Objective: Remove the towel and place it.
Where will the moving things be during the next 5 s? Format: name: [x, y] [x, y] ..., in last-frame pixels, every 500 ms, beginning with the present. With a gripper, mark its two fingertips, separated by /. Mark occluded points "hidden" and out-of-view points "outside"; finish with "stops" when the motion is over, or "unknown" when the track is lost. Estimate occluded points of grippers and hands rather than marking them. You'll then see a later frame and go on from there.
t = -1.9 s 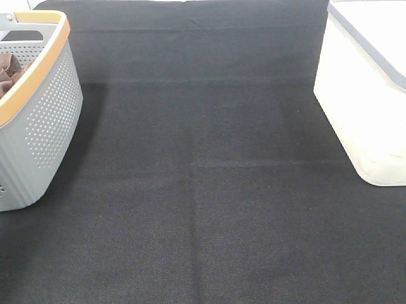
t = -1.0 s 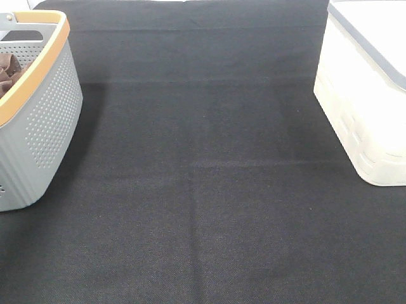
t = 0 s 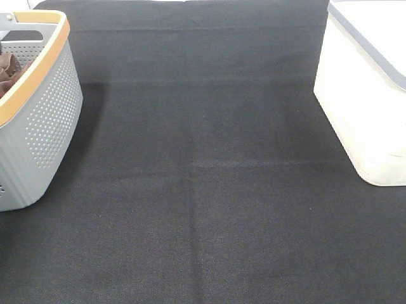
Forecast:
brown towel: [4, 81] [4, 81] [4, 81] [4, 81] [4, 69] [15, 46] [50, 22] [163, 28] [222, 39] [241, 47] [238, 47]
right gripper: outside outside outside outside outside outside outside [385, 119]/[387, 109] [311, 53]/[312, 42] [236, 51]/[233, 41] [180, 102]/[165, 72]

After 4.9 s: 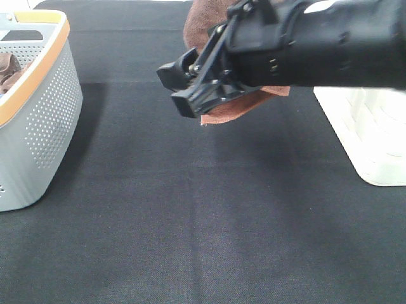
brown towel: [237, 47] [244, 47] [249, 42] [253, 37] [258, 37] [262, 39] [261, 39] [252, 39] [250, 41] [233, 42] [222, 42]
right gripper: [180, 106]/[162, 76] [182, 74]/[180, 46] [188, 61]/[192, 36] [194, 50]/[203, 27] [195, 38]/[206, 28] [196, 31]/[208, 28] [197, 26]/[209, 27] [195, 30]/[207, 29] [189, 45]/[202, 39] [186, 57]/[193, 54] [184, 66]/[188, 65]

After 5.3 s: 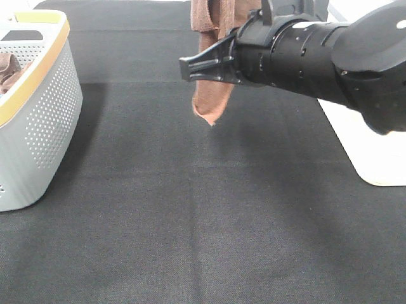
brown towel: [221, 43] [182, 56] [178, 79] [201, 71] [200, 48] [209, 29] [206, 49] [207, 73] [207, 97] [208, 122] [205, 137]
left gripper: outside outside outside outside outside outside outside outside outside [132, 123]/[139, 125] [120, 137]/[140, 145]
right gripper: [183, 69]/[187, 67] [158, 125]/[161, 123] [215, 104]/[214, 92] [260, 39]/[256, 28] outside outside [247, 25]/[244, 20] [256, 58]/[256, 54] [267, 96]/[270, 92] [278, 134]/[284, 131] [275, 148]/[290, 145]

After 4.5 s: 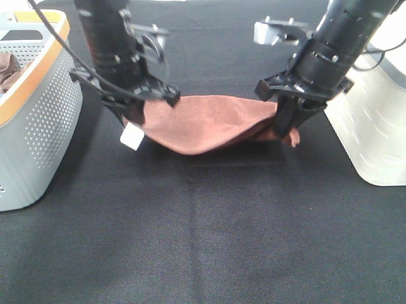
brown towel: [208, 123] [204, 138] [200, 153] [198, 163] stops
left gripper: [132, 123]/[139, 125] [119, 138]/[140, 146] [105, 152]/[142, 167] [81, 133]/[134, 153] [36, 47]/[106, 66] outside outside outside outside outside outside
right gripper: [279, 136]/[285, 134] [274, 149]/[291, 146] [270, 162]/[296, 158] [268, 151]/[297, 150] [273, 90]/[287, 100] [294, 47]/[303, 61] outside outside outside outside outside

